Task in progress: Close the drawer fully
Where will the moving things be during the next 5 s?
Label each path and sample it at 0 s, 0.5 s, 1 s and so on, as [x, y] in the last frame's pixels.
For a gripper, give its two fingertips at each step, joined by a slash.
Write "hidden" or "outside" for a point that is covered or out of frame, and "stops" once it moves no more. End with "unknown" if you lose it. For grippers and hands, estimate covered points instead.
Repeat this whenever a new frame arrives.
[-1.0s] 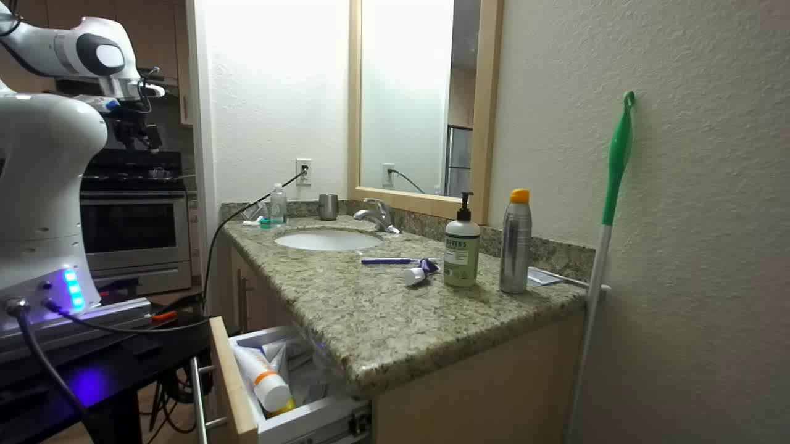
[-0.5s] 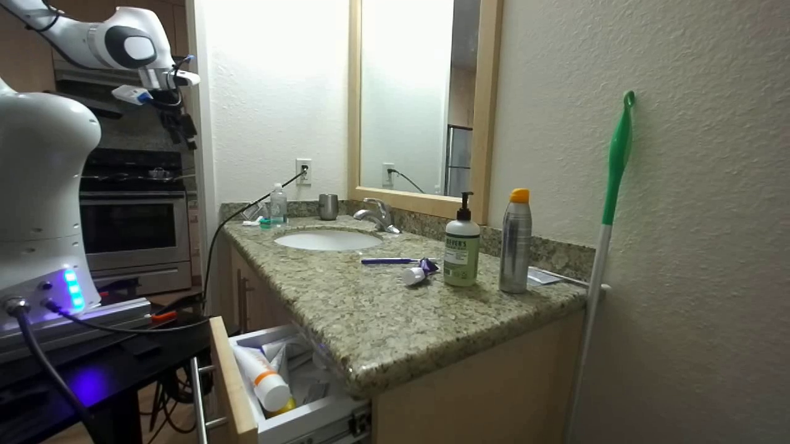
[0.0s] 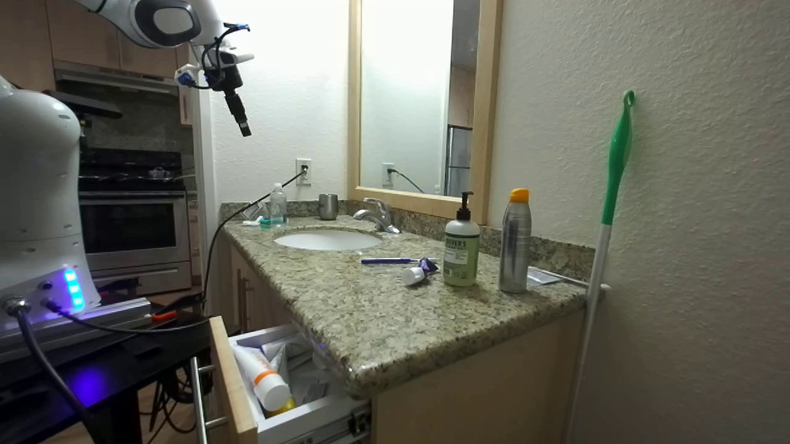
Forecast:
gripper: [249, 135]/[244, 127] [267, 130]/[265, 122] [306, 149]/[313, 145] [262, 163]/[279, 168] [268, 170]/[293, 177] [231, 192]/[269, 217] [191, 245]/[225, 269] [199, 273]/[223, 296] [245, 298]/[268, 314] [206, 319]/[215, 348] outside/[100, 436]

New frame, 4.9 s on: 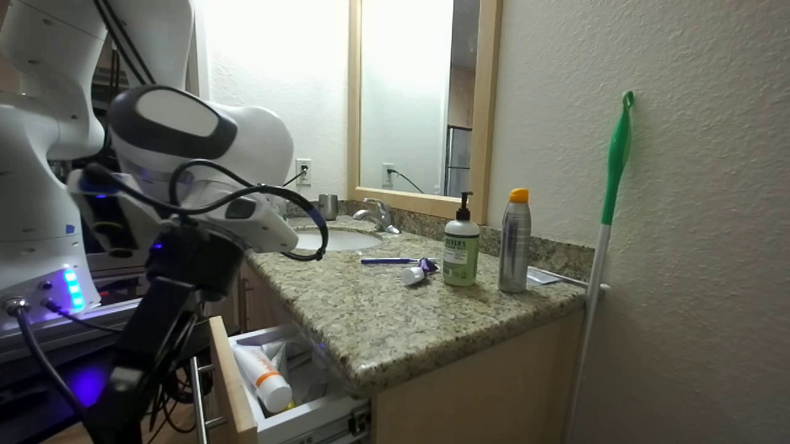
wooden drawer with metal handle: [272, 390] [272, 390] [272, 390] [290, 387] [305, 382] [305, 382] [305, 382] [305, 382] [316, 378] stops
gripper: [117, 420]/[133, 416] outside/[109, 439] outside/[136, 431] outside/[206, 407] [228, 417]/[251, 378] outside/[160, 408] outside/[146, 410] [216, 407]/[234, 367] [268, 390]/[279, 352] [199, 437]/[227, 398] [108, 415]/[154, 379]

